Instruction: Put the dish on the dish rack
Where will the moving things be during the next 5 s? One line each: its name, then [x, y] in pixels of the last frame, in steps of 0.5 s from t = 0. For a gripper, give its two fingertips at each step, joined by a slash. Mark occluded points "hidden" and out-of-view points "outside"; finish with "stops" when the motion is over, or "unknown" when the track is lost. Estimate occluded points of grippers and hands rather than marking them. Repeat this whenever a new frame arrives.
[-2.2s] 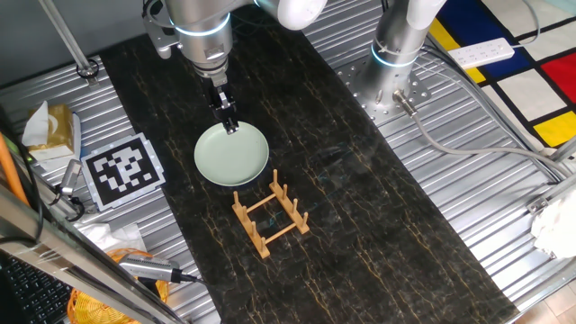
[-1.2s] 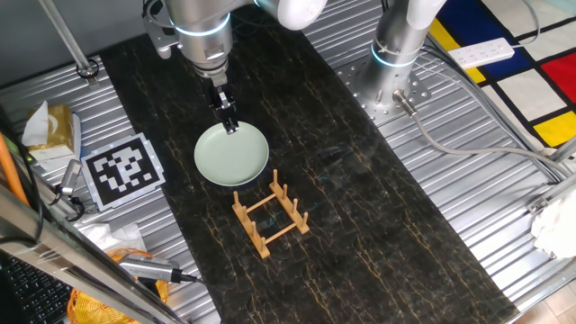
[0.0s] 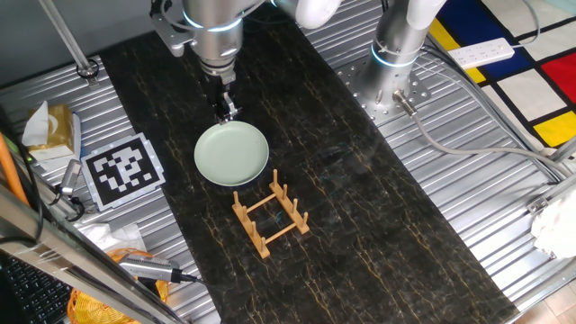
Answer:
gripper: [225, 125]/[218, 117] [221, 120]/[221, 120] [216, 117]/[216, 117] [203, 112]/[203, 112] [193, 117]/[193, 117] [195, 128]/[195, 128] [204, 129]/[201, 127] [210, 128]/[206, 126] stops

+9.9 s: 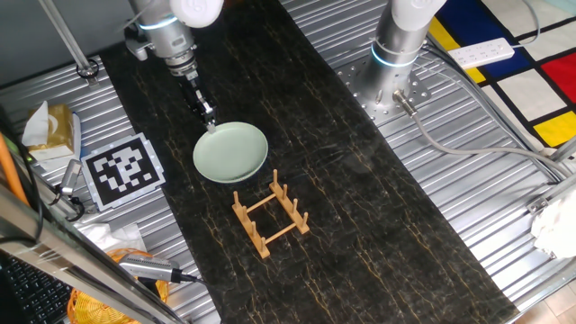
pale green plate: [230, 152] [232, 152] [235, 148] [239, 139] [240, 132] [242, 129] [245, 124] [246, 124] [246, 132] [245, 138] [246, 139]
gripper: [213, 132]/[212, 132] [213, 131]/[212, 131] [215, 127]/[214, 126] [217, 113]/[216, 113] [215, 106]/[214, 106] [219, 104]/[218, 103] [220, 94]/[219, 94] [214, 98]/[213, 97] [215, 103]/[214, 103] [214, 111]/[213, 111] [213, 113]/[213, 112]

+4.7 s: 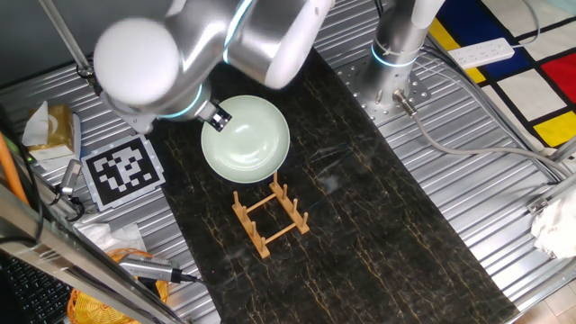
pale green plate: [246, 139] [246, 139] [246, 139] [247, 139] [250, 140] [250, 144] [249, 149] [247, 153] stops
gripper: [213, 112]/[212, 112] [213, 112]/[212, 112] [214, 113]/[213, 112] [213, 113]/[213, 112] [213, 113]/[212, 113] [218, 119]/[217, 119] [215, 123]/[214, 123] [213, 130]/[212, 130] stops

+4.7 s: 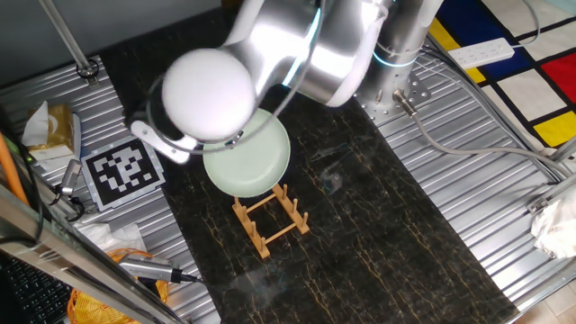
pale green plate: [247, 152] [251, 156] [255, 160] [263, 159] [262, 161] [260, 160] [257, 162] [253, 166] [252, 168] [252, 170] [252, 173]
gripper: [213, 128]/[212, 128] [212, 131]/[211, 130] [224, 137]/[223, 136] [225, 140]/[224, 139] [224, 141]/[223, 141] [221, 140]/[220, 139] [219, 143]/[218, 142] [216, 146]/[216, 145] [215, 151]/[215, 150] [215, 152]/[214, 151] [214, 155]/[214, 155]

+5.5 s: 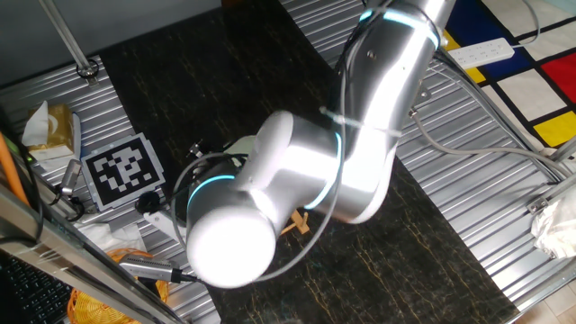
gripper: [215, 154]/[215, 154] [217, 156]/[217, 155] [217, 157]/[216, 157] [219, 155]/[218, 155] [218, 157]/[217, 157] [218, 160]/[217, 159] [218, 164]/[217, 164] [218, 165]/[217, 165] [217, 168]/[216, 168] stops

